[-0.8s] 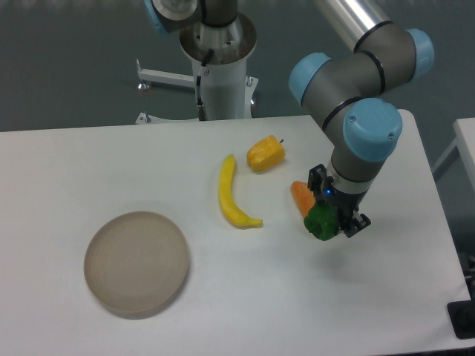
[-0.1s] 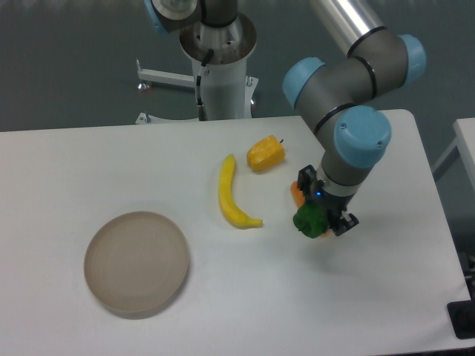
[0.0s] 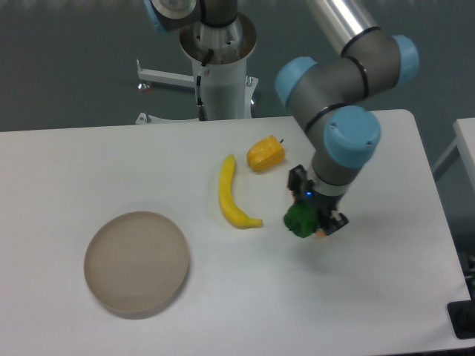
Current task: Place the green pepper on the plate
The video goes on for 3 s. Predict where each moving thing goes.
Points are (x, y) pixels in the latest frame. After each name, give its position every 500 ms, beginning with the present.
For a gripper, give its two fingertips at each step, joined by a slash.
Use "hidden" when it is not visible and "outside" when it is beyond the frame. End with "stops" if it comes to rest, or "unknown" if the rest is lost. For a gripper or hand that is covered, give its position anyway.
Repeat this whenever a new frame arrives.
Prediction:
green pepper: (308, 217) (226, 225) (144, 237) (125, 251) stops
gripper: (310, 219)/(305, 214) (224, 227)/(220, 222) (142, 240)/(137, 234) (131, 259)/(118, 242) (137, 262)/(112, 230) (220, 252)/(193, 221) (308, 234)/(283, 200)

